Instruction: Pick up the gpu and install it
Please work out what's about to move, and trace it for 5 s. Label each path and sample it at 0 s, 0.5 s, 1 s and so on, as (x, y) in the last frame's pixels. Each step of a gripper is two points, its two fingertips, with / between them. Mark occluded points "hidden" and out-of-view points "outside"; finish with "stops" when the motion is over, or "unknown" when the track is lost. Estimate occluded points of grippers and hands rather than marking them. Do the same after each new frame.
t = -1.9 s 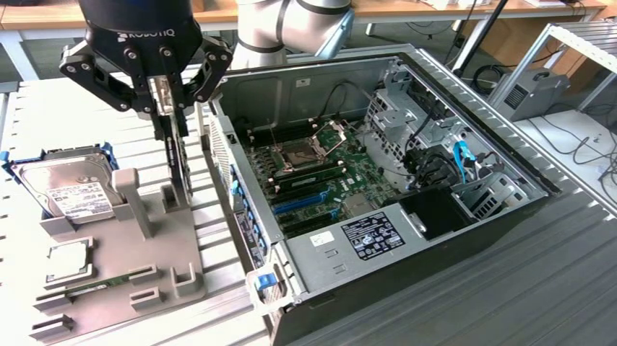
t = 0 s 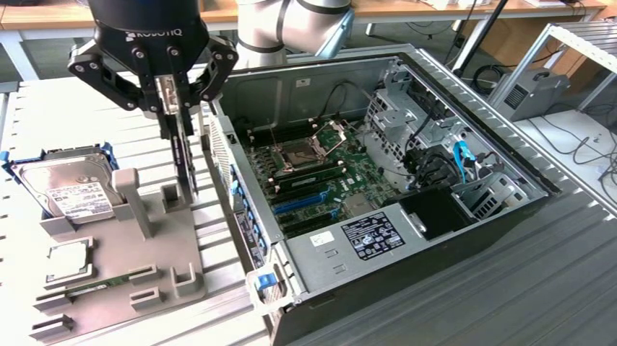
graphics card: (181, 143) (182, 143) (183, 143) (184, 142) (186, 142) (187, 142) (188, 142) (190, 142) (192, 141) stops
gripper: (187, 130)/(170, 133) (188, 130)/(171, 133) (189, 130)/(173, 132) (190, 130)/(174, 132) (191, 130)/(175, 132) (192, 129)/(176, 132) (194, 129)/(177, 132) (195, 129)/(179, 131) (197, 129)/(181, 131) stops

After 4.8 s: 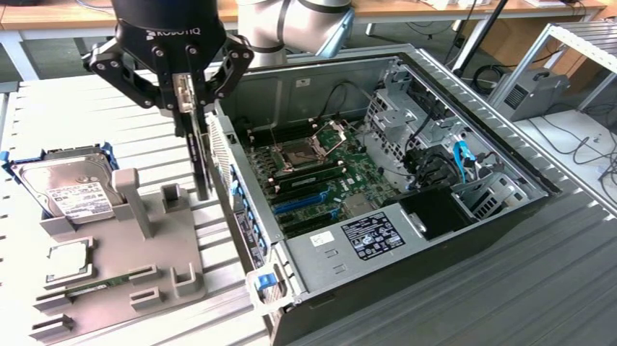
graphics card: (196, 140) (198, 140) (199, 140) (201, 140) (203, 139) (204, 139) (206, 139) (207, 139) stops
gripper: (201, 128)/(185, 131) (202, 128)/(186, 130) (204, 128)/(188, 130) (206, 127)/(190, 130) (207, 127)/(191, 130) (208, 127)/(193, 129) (210, 127)/(194, 129) (211, 127)/(196, 129) stops

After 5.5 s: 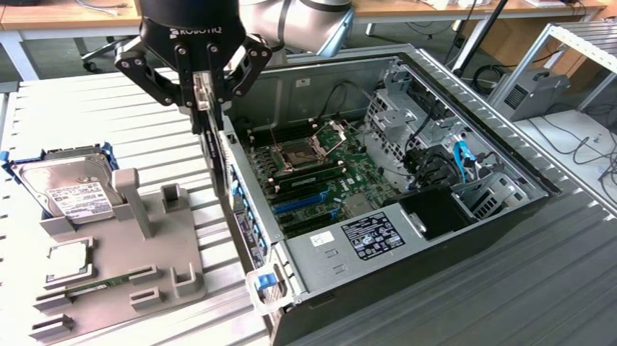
graphics card: (213, 138) (215, 138) (218, 137) (218, 137) (219, 137) (221, 137) (222, 137) stops
gripper: (217, 126)/(201, 128) (219, 125)/(204, 128) (221, 125)/(205, 128) (222, 125)/(206, 127) (223, 125)/(207, 127) (224, 125)/(209, 127) (225, 124)/(210, 127) (226, 124)/(211, 127) stops

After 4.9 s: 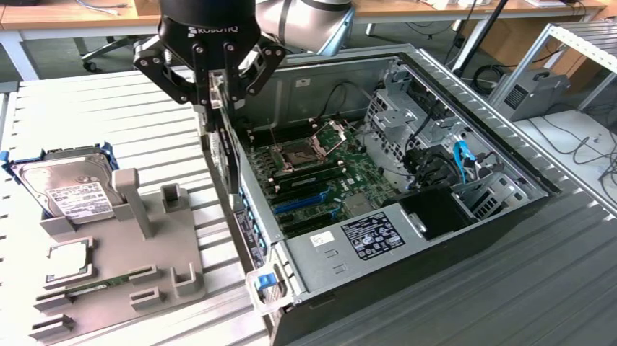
graphics card: (227, 136) (228, 136) (229, 136) (231, 136) (233, 136) (235, 136) (237, 135) (239, 135) (241, 135) stops
gripper: (230, 124)/(215, 126) (231, 124)/(216, 126) (232, 124)/(217, 126) (233, 123)/(218, 126) (235, 123)/(220, 125) (237, 123)/(222, 125) (239, 122)/(224, 125) (241, 122)/(227, 124) (243, 122)/(228, 124) (246, 121)/(231, 123) (248, 121)/(233, 123)

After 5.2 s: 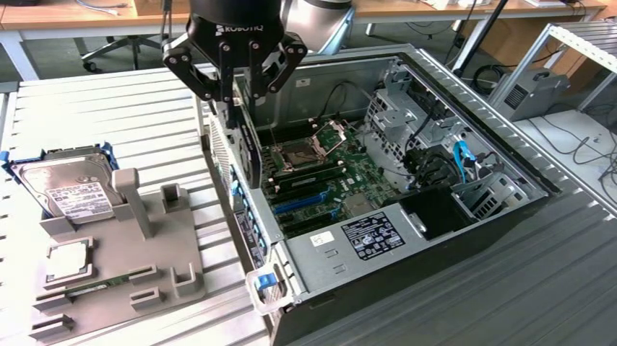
graphics card: (247, 134) (249, 133) (251, 133) (253, 133) (255, 133) (256, 132) (257, 132) (259, 132) stops
gripper: (249, 121)/(234, 123) (251, 120)/(236, 123) (253, 120)/(238, 122) (254, 120)/(240, 122) (256, 120)/(241, 122) (257, 119)/(243, 121) (258, 119)/(244, 121) (260, 119)/(246, 121) stops

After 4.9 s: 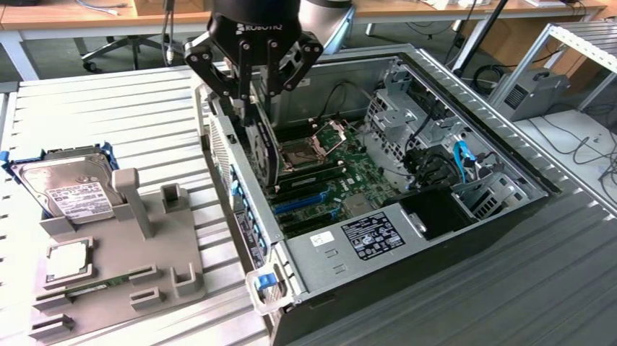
graphics card: (262, 132) (264, 132) (265, 131) (267, 131) (269, 131) (270, 131) (272, 131) (274, 130) (277, 130) stops
gripper: (263, 118)/(249, 120) (265, 118)/(251, 120) (266, 118)/(252, 120) (268, 118)/(254, 120) (270, 117)/(256, 119) (272, 117)/(258, 119) (273, 117)/(260, 119) (275, 117)/(261, 119) (278, 116)/(264, 118) stops

